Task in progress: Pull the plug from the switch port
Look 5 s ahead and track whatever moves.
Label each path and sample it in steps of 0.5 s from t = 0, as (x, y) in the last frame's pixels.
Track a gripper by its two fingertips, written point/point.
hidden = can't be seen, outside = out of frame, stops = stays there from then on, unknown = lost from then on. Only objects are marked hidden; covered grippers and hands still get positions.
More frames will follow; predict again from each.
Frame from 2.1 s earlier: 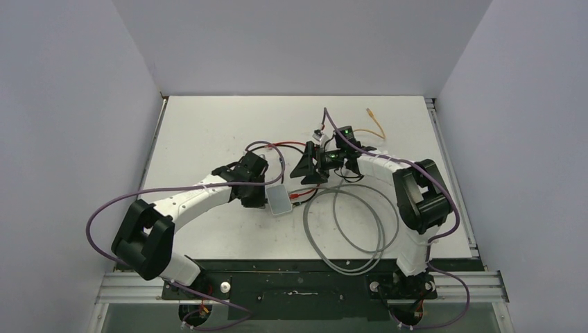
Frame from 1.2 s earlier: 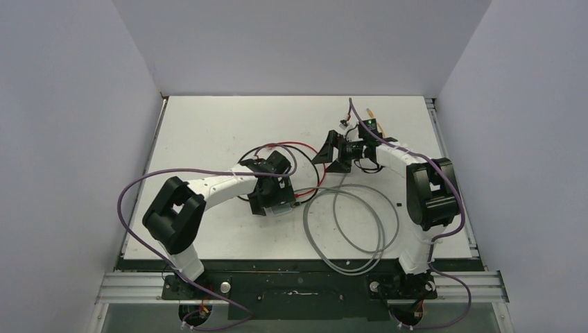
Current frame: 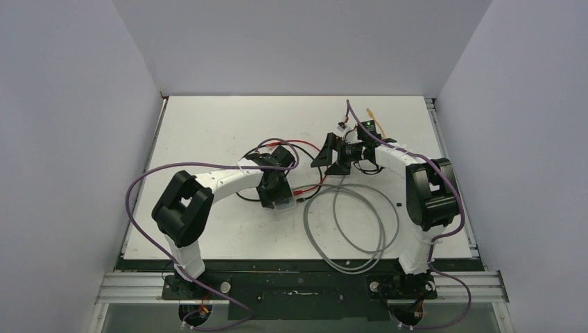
small grey network switch: (282, 197) (282, 197) (282, 197) (281, 198) (280, 197) (277, 199) (269, 203) stops
red patch cable: (302, 164) (302, 164) (302, 164) (302, 164) (302, 164) (302, 167) (303, 176) stops
robot's left gripper: (273, 206)/(286, 202) (266, 207)/(291, 199) (268, 206)/(293, 197) (271, 203)/(295, 193) (271, 204)/(291, 196) (267, 204)/(286, 200) (258, 208)/(278, 207) (265, 202)/(283, 200) stops
robot's right gripper: (311, 166)/(324, 173) (309, 169)/(322, 176) (309, 170)/(322, 177) (309, 171)/(323, 177) (309, 171)/(323, 178) (307, 172)/(320, 179) (292, 178)/(305, 184) (284, 183)/(293, 189) (285, 187)/(290, 191) (282, 196)/(286, 199) (280, 195)/(287, 199)

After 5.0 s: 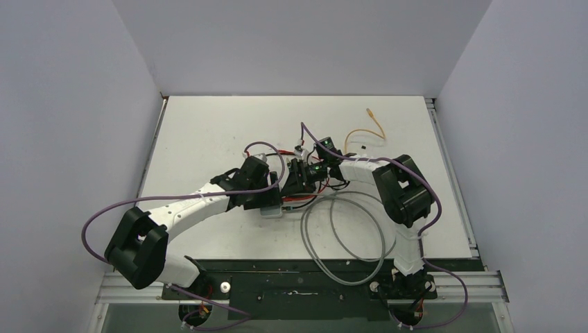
small grey network switch: (270, 202) (269, 202) (268, 201) (268, 201) (266, 202) (254, 202) (250, 204) (243, 205) stops
long coiled grey cable: (345, 234) (345, 234) (345, 234) (345, 234) (345, 234) (346, 233) (347, 225) (349, 212) (361, 199) (378, 179) (379, 176)
red patch cable: (306, 175) (305, 174) (304, 174) (304, 174) (302, 174) (279, 173) (280, 174) (271, 174) stops
black patch cable: (277, 180) (277, 180) (277, 180) (277, 180) (275, 180) (267, 179) (265, 180) (258, 180) stops
robot's left gripper: (263, 205)/(281, 202) (262, 204)/(281, 201) (262, 204)/(280, 201) (262, 204)/(280, 201) (259, 205)/(277, 201) (245, 207)/(264, 202) (242, 209)/(261, 204) (234, 210)/(253, 205) stops
robot's right gripper: (280, 195)/(287, 199) (279, 194)/(285, 197) (280, 193)/(282, 194) (281, 194)/(283, 194) (282, 193)/(283, 193) (289, 189)/(291, 189) (296, 157)/(297, 157) (326, 111)/(328, 111) (369, 66)/(370, 66) (408, 16)/(411, 17) outside

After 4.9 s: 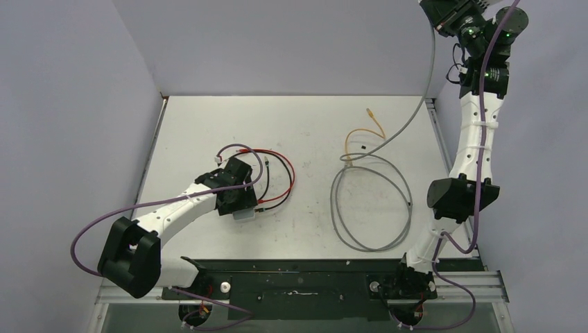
long coiled grey cable: (379, 175) (373, 181) (370, 188) (368, 191) (368, 191) (369, 195) (370, 200) (370, 204) (371, 203) (370, 193) (362, 174)
robot's right gripper: (423, 2)/(425, 3) (390, 34)/(392, 35) (360, 96)/(362, 97) (361, 107)/(363, 108) (374, 87)/(376, 88) (369, 102)/(377, 107) (367, 101)/(386, 111) (337, 142)/(360, 146) (326, 196)/(346, 195) (325, 195)/(330, 194) (319, 186)/(322, 185)

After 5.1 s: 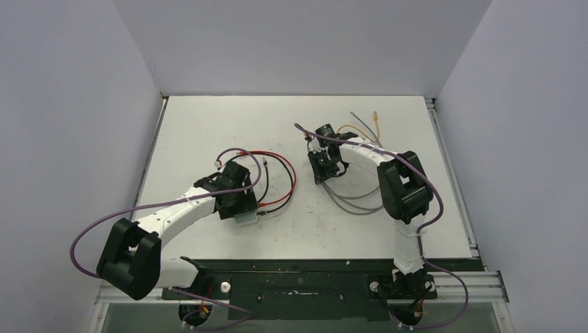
small grey network switch: (243, 208) (243, 207) (243, 204) (244, 199) stops
long coiled grey cable: (359, 168) (358, 156) stops
robot's left gripper: (235, 215)/(254, 208) (235, 214)/(254, 207) (235, 213)/(253, 207) (235, 211)/(253, 205) (239, 200)/(257, 195) stops
robot's right gripper: (317, 182)/(321, 181) (321, 161)/(325, 161) (313, 161)/(334, 156) (305, 154)/(325, 152) (288, 162)/(306, 161) (268, 175)/(281, 173) (259, 191)/(269, 189) (260, 192)/(265, 191) stops

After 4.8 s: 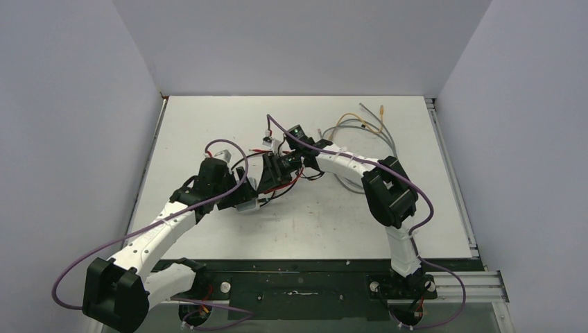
small grey network switch: (244, 197) (244, 197) (244, 197) (244, 198) (243, 198) (237, 200) (237, 201) (239, 205) (240, 208) (240, 209) (239, 203)
red patch cable: (278, 169) (278, 169) (279, 170) (280, 171) (281, 171) (286, 171) (288, 168) (294, 152) (308, 140) (323, 131) (331, 131)
robot's left gripper: (239, 200)/(256, 194) (239, 200)/(256, 194) (239, 201)/(257, 195) (239, 203)/(256, 197) (238, 203)/(255, 197) (229, 204)/(247, 197) (230, 204)/(248, 198) (233, 210)/(251, 203) (234, 213)/(252, 206) (234, 215)/(251, 209) (234, 209)/(251, 203)
robot's right gripper: (257, 192)/(263, 193) (255, 190)/(262, 190) (258, 191)/(259, 191) (259, 192)/(260, 192) (259, 192)/(260, 192) (268, 188)/(269, 188) (269, 185)/(271, 185) (269, 151)/(270, 151) (282, 115)/(283, 115) (303, 94)/(305, 93) (311, 95)/(314, 95)

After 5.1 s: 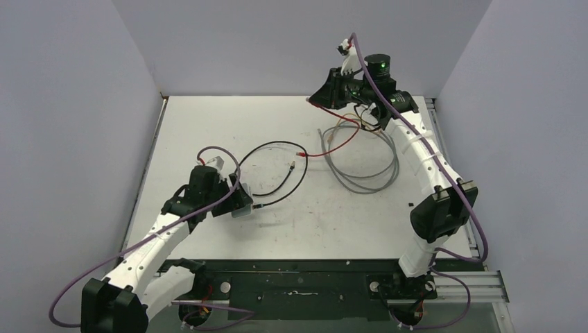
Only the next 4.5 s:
red patch cable: (333, 132) (332, 120) (331, 111) (337, 118) (339, 131) (337, 140) stops
robot's left gripper: (234, 206)/(251, 200) (234, 206)/(250, 199) (234, 217)/(250, 209) stops
robot's right gripper: (311, 99)/(313, 98) (300, 116)/(302, 115) (298, 102)/(300, 101) (306, 108)/(308, 108) (310, 134)/(312, 134) (308, 144)/(310, 144) (300, 142)/(318, 141) (300, 135)/(318, 133) (282, 159)/(298, 155) (265, 182)/(280, 176)

